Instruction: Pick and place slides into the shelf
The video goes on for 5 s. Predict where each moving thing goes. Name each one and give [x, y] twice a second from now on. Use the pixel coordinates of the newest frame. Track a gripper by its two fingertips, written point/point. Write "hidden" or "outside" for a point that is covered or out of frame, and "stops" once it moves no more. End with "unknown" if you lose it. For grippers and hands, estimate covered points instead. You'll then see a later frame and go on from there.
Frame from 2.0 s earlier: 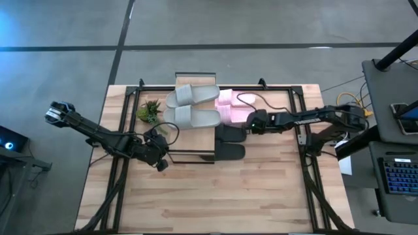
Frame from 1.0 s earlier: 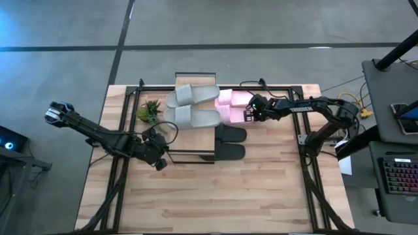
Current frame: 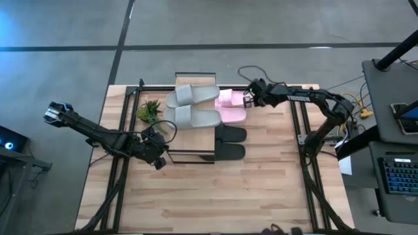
pink slide sandal: [234, 99] [234, 99] [227, 99] [224, 99] stops
black slide sandal: [225, 133] [225, 133] [225, 133] [223, 133] [222, 133] [222, 133] [221, 133] [217, 133] stops
black slide sandal: [222, 151] [222, 151] [222, 151] [222, 151] [222, 151] [222, 151] [222, 151] [222, 151] [220, 152] [213, 152] [213, 152]
robot's right gripper: [257, 103]/[257, 103] [256, 99]/[256, 99] [247, 96]/[247, 96] [244, 101]/[244, 101] [242, 99]/[242, 99] [250, 111]/[250, 111] [243, 127]/[243, 127] [242, 131]/[242, 131] [247, 146]/[247, 146] [237, 149]/[237, 149] [240, 148]/[240, 148]

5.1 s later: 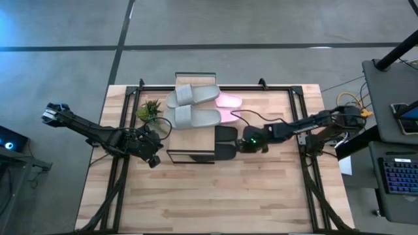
pink slide sandal: [219, 115] [219, 115] [219, 115] [219, 115] [219, 115] [215, 115] [213, 115] [212, 116] [212, 116] [212, 116] [208, 116]
pink slide sandal: [221, 101] [221, 101] [221, 101] [221, 101] [221, 101] [221, 101] [220, 101] [216, 101] [209, 101] stops
robot's right gripper: [240, 151]/[240, 151] [236, 151]/[236, 151] [240, 142]/[240, 142] [235, 135]/[235, 135] [243, 119]/[243, 119] [236, 115]/[236, 115] [245, 108]/[245, 108] [240, 100]/[240, 100] [229, 96]/[229, 96] [233, 111]/[233, 111] [227, 118]/[227, 118]

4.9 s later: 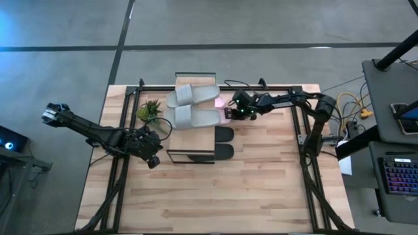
pink slide sandal: [206, 101] [205, 101] [203, 101] [197, 100] stops
black slide sandal: [212, 134] [212, 134] [212, 134] [212, 134] [212, 134] [212, 134] [212, 134] [211, 134] [207, 133] [201, 133] [196, 133]
robot's right gripper: [231, 118]/[231, 118] [226, 112]/[226, 112] [224, 105]/[224, 105] [221, 101]/[221, 101] [224, 116]/[224, 116] [219, 119]/[219, 119] [220, 118]/[220, 118] [237, 131]/[237, 131] [230, 134]/[230, 134] [220, 133]/[220, 133] [225, 136]/[225, 136]

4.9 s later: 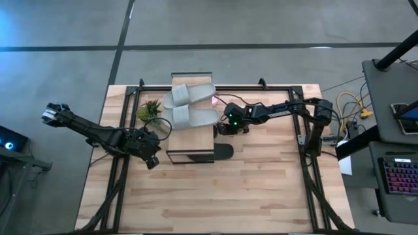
black slide sandal: [210, 152] [210, 152] [208, 152] [204, 151] [200, 151] [196, 150] stops
robot's left gripper: [161, 149]/[161, 149] [161, 149]/[161, 149] [161, 149]/[161, 149] [161, 149]/[161, 149] [161, 149]/[161, 149] [161, 149]/[161, 149] [161, 149]/[161, 149] [161, 149]/[161, 149] [160, 144]/[160, 144] [157, 141]/[157, 141] [156, 139]/[156, 139]
robot's right gripper: [221, 134]/[221, 134] [234, 144]/[234, 144] [233, 152]/[233, 152] [230, 150]/[230, 150] [226, 152]/[226, 152] [220, 151]/[220, 151] [218, 150]/[218, 150] [224, 140]/[224, 140] [248, 119]/[248, 119] [257, 116]/[257, 116] [246, 130]/[246, 130]

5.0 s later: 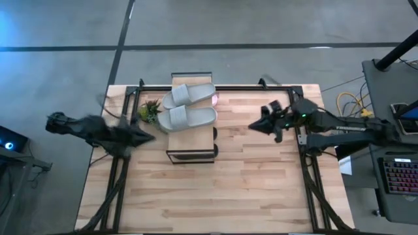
robot's left gripper: [156, 139]/[156, 139] [147, 136]/[147, 136] [154, 143]/[154, 143] [159, 147]/[159, 147] [160, 148]/[160, 148] [161, 148]/[161, 148] [161, 143]/[161, 143] [162, 128]/[162, 128] stops
robot's right gripper: [246, 130]/[246, 130] [256, 130]/[256, 130] [260, 130]/[260, 130] [259, 128]/[259, 128] [259, 128]/[259, 128] [259, 128]/[259, 128] [260, 128]/[260, 128] [268, 125]/[268, 125] [265, 127]/[265, 127] [262, 128]/[262, 128] [263, 133]/[263, 133]

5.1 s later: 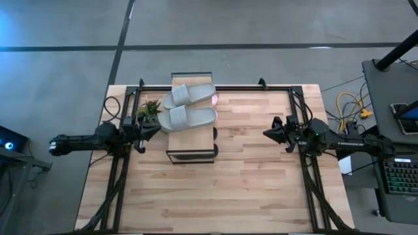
robot's left gripper: [162, 128]/[162, 128] [162, 128]/[162, 128] [164, 135]/[164, 135] [166, 140]/[166, 140] [166, 139]/[166, 139] stops
robot's right gripper: [263, 133]/[263, 133] [263, 133]/[263, 133] [263, 133]/[263, 133] [263, 133]/[263, 133] [263, 133]/[263, 133] [263, 133]/[263, 133] [261, 132]/[261, 132] [259, 138]/[259, 138] stops

